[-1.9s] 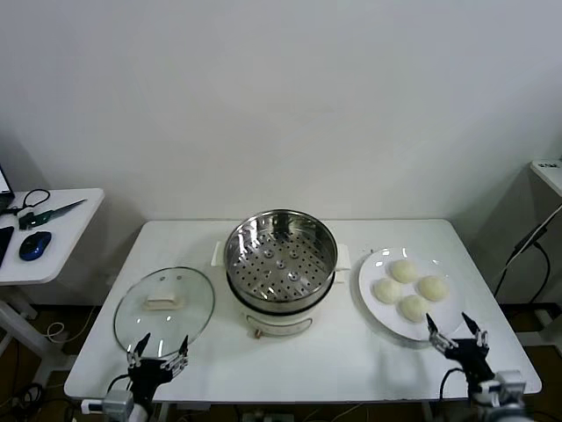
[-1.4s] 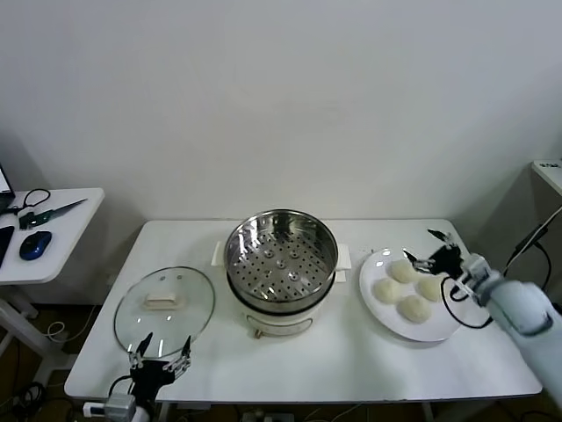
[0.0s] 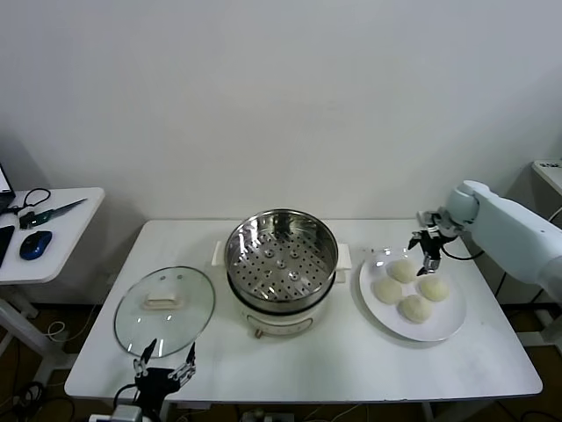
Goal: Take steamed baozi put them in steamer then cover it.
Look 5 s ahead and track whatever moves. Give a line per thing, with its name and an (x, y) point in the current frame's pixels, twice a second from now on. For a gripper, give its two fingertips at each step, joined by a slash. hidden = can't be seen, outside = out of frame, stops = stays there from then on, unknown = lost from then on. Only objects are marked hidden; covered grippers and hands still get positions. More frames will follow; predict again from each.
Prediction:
white baozi: (404, 271) (404, 271) (403, 266) (381, 233) (331, 209) (290, 233) (281, 240) stops
robot's right gripper: (411, 253)/(418, 280) (407, 258)/(412, 284) (405, 261)/(409, 279) (380, 203)/(390, 222) (305, 208)/(327, 220) (278, 231)/(300, 238) (271, 234)/(292, 239) (273, 231)/(303, 240) (343, 196)/(368, 220) (401, 245)/(414, 276) (395, 268)/(403, 297)

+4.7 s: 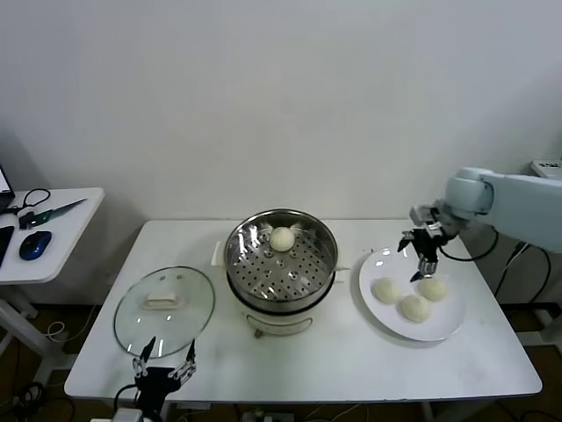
white baozi: (388, 290) (387, 289) (387, 289) (359, 255) (324, 212) (289, 222) (273, 239) (258, 255) (252, 261) stops
robot's right gripper: (401, 258)/(411, 288) (391, 273)/(398, 302) (388, 278)/(392, 299) (387, 250)/(391, 271) (325, 198)/(330, 222) (271, 229)/(276, 253) (256, 246)/(259, 270) (266, 236)/(270, 267) (379, 227)/(388, 259) (426, 275)/(436, 308) (422, 289)/(429, 321)

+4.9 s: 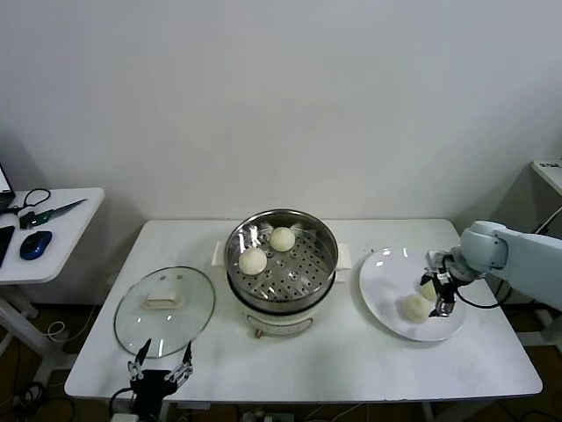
white baozi: (415, 308) (413, 306) (401, 294) (348, 245) (300, 256) (282, 284) stops
white baozi: (433, 288) (433, 288) (433, 288) (433, 288) (433, 288) (433, 288) (433, 288) (433, 288) (433, 288) (433, 288) (429, 275)
robot's right gripper: (424, 287)/(431, 318) (417, 294)/(422, 323) (411, 284)/(416, 308) (348, 209)/(366, 231) (283, 252)/(311, 262) (269, 279)/(298, 284) (265, 277)/(300, 284) (353, 225)/(386, 243) (433, 245)/(453, 274) (438, 263)/(450, 292) (434, 272)/(442, 299)

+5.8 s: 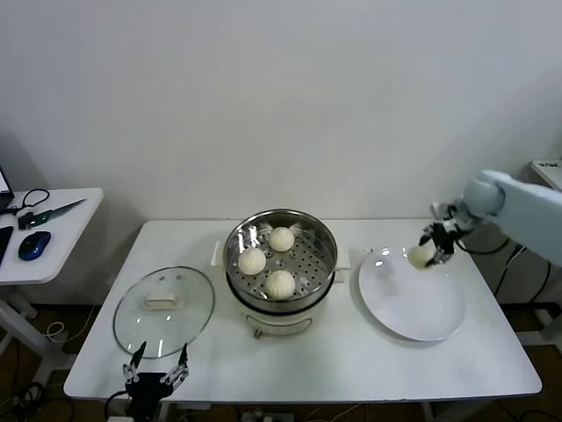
white baozi: (421, 256) (346, 213) (313, 246) (309, 257) stops
robot's left gripper: (146, 341)/(185, 342) (146, 338)/(186, 340) (143, 338)/(183, 339) (143, 338)/(183, 339) (141, 339)/(181, 339) (139, 336)/(180, 335) (135, 328)/(177, 327) (124, 323)/(168, 322) (100, 310)/(146, 315) (118, 302)/(145, 316) (142, 298)/(155, 314)
robot's right gripper: (421, 244)/(427, 265) (346, 204)/(352, 227) (314, 235)/(321, 257) (310, 245)/(316, 269) (307, 225)/(314, 256) (326, 164)/(314, 194) (381, 176)/(355, 196) (430, 258)/(398, 266) (441, 312)/(407, 316) (441, 317)/(406, 320) (444, 320)/(409, 321)

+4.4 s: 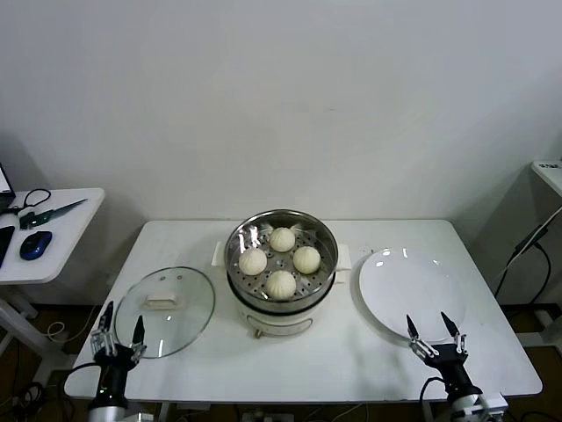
glass lid with white handle: (164, 312) (164, 312) (164, 312) (164, 312) (164, 312) (159, 285) (155, 257) (182, 242) (258, 244) (280, 247) (282, 253)
robot's left gripper: (109, 300)/(141, 313) (139, 301)/(154, 317) (149, 287)/(159, 304) (152, 282)/(160, 298) (155, 286)/(158, 293) (147, 283)/(147, 284) (120, 244)/(121, 245) (166, 209)/(167, 212) (242, 213)/(242, 216) (272, 218)/(272, 220) (277, 224)/(278, 226)
robot's right gripper: (441, 318)/(406, 321) (443, 319)/(408, 320) (448, 322)/(412, 323) (448, 324)/(412, 324) (447, 325)/(411, 325) (451, 324)/(415, 323) (451, 323)/(414, 323) (448, 318)/(412, 319) (449, 316)/(412, 316) (454, 316)/(417, 316) (456, 314)/(419, 314)

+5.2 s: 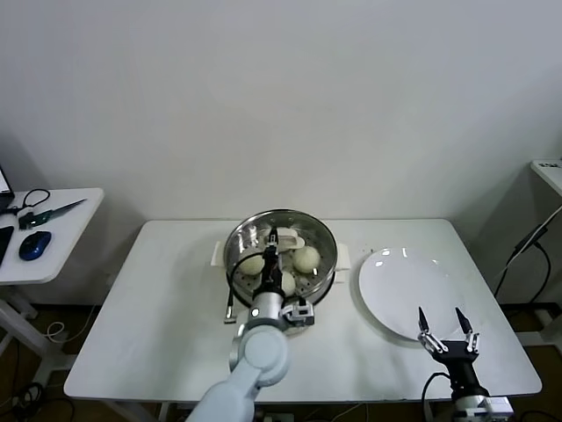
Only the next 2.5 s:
robot's left gripper: (274, 227)/(274, 229) (270, 228)/(271, 231) (266, 223)/(270, 241) (260, 216)/(270, 242) (215, 220)/(247, 241) (156, 259)/(196, 267)
robot's right gripper: (455, 314)/(418, 313) (456, 312)/(419, 311) (450, 309)/(413, 309) (443, 309)/(406, 309) (444, 308)/(407, 308) (440, 312)/(403, 312)

